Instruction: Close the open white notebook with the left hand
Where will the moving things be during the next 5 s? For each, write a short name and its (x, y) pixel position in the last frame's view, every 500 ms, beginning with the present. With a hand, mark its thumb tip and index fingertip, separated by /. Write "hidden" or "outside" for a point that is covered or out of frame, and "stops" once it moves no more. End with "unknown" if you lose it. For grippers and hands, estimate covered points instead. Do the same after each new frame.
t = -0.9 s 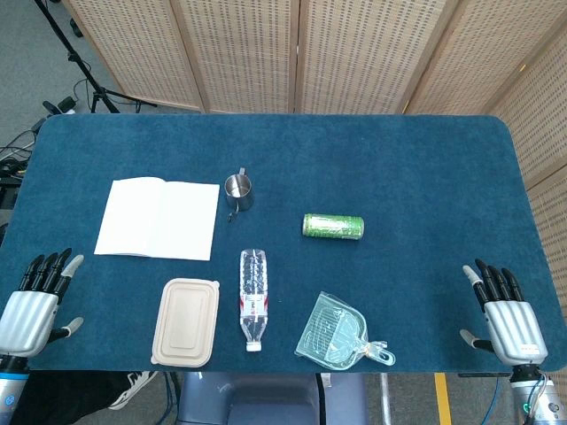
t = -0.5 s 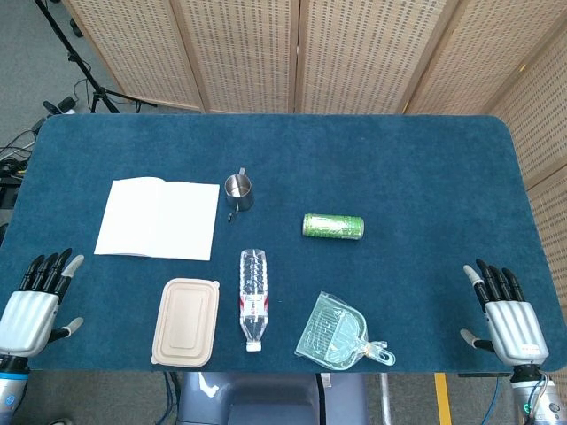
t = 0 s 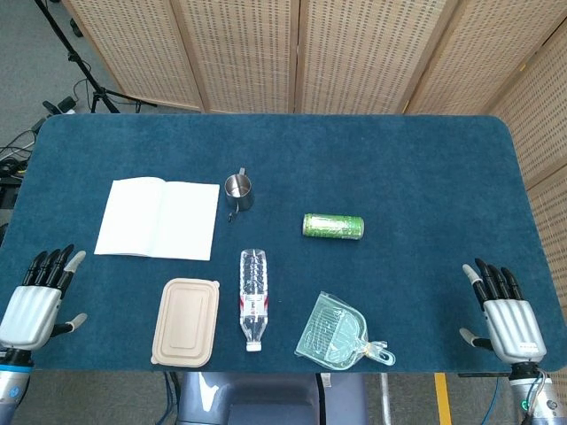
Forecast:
white notebook with yellow spine: (158, 219) (158, 219) (158, 219) (158, 219) (158, 219) (159, 218) (160, 212) (173, 207) (185, 210) (190, 212) (190, 214)
left robot hand: (85, 315)/(84, 252) (93, 295)/(100, 235) (105, 277)/(117, 221) (118, 267)/(130, 213) (125, 261)/(137, 207) (128, 256)/(141, 204) (131, 248)/(144, 204) (144, 243)/(152, 195) (156, 240)/(156, 189) (156, 239)/(147, 190) (139, 251)/(125, 200)

